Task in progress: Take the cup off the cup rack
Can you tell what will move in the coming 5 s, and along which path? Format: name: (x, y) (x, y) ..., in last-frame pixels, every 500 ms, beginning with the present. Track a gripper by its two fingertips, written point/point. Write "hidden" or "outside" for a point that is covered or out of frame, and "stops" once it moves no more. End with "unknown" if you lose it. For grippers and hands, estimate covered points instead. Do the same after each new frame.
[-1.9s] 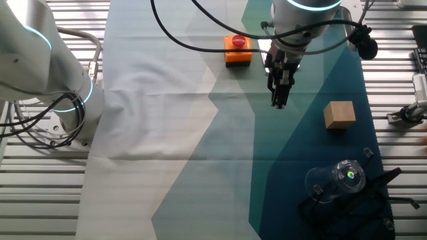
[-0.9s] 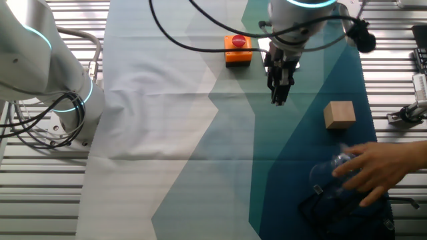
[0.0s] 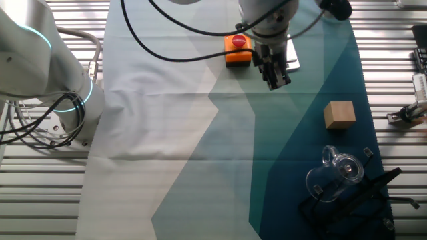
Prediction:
gripper: (273, 86)/(273, 86) (273, 86)/(273, 86) (273, 84)/(273, 84) (271, 81)/(271, 81) (273, 81)/(273, 81) (277, 85)/(277, 85) (289, 93)/(289, 93) (299, 109)/(299, 109) (316, 115)/(316, 115) (330, 116)/(330, 116) (330, 116)/(330, 116)

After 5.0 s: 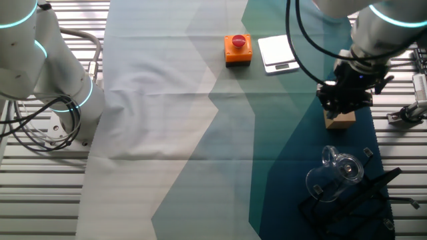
gripper: (331, 116)/(331, 116) (329, 118)/(329, 118) (328, 118)/(328, 118) (328, 119)/(328, 119) (329, 118)/(329, 118) (329, 120)/(329, 120) (331, 123)/(331, 123) (332, 132)/(332, 132) (339, 133)/(339, 133) (340, 136)/(340, 136) (339, 139)/(339, 139)

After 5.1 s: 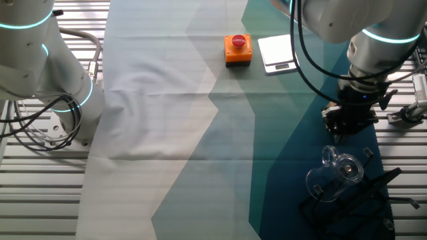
gripper: (339, 140)/(339, 140) (335, 142)/(343, 142) (332, 145)/(339, 145) (329, 146)/(337, 146) (323, 147)/(331, 147) (324, 144)/(332, 144) (323, 141)/(330, 141) (316, 142)/(323, 141) (309, 144)/(316, 143) stops

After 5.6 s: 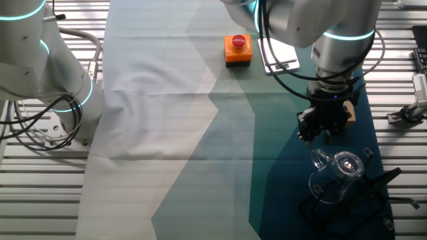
clear cup with handle: (335, 175) (335, 175) (335, 175) (335, 176) (336, 176) (340, 174) (345, 172) (347, 170) (351, 172) (354, 167) (355, 160)
gripper: (312, 146)/(325, 143) (310, 152)/(324, 148) (312, 154)/(326, 150) (314, 154)/(328, 151) (315, 154)/(327, 152) (319, 154)/(325, 152) (327, 150)/(333, 148) (328, 147)/(334, 145) (332, 149)/(338, 147) (336, 139)/(343, 138) (337, 132)/(343, 131)

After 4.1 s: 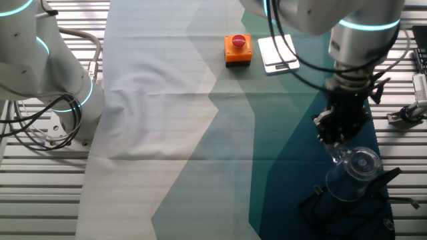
clear cup with handle: (352, 173) (354, 166) (355, 159) (355, 152) (351, 146) (348, 140) (339, 135) (328, 130) (317, 125) (315, 120) (312, 114)
gripper: (332, 147)/(338, 146) (337, 137)/(343, 136) (336, 132)/(343, 131) (336, 125)/(342, 124) (336, 120)/(343, 119) (335, 113)/(342, 114) (328, 107)/(335, 109) (320, 106)/(326, 108) (319, 100)/(324, 102) (319, 94)/(324, 97) (319, 90)/(324, 93)

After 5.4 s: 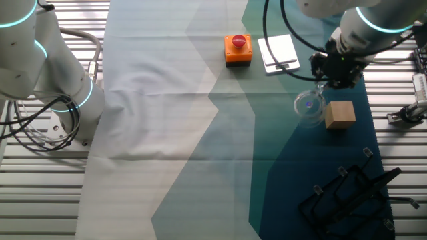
clear cup with handle: (310, 107) (312, 100) (311, 95) (311, 91) (314, 86) (315, 85) (315, 86) (313, 92) (310, 100) (308, 108) (302, 104)
gripper: (319, 83)/(324, 87) (323, 75)/(328, 78) (323, 72)/(328, 76) (327, 66)/(330, 71) (329, 63)/(332, 67) (330, 64)/(333, 68) (330, 64)/(333, 68) (330, 64)/(334, 68) stops

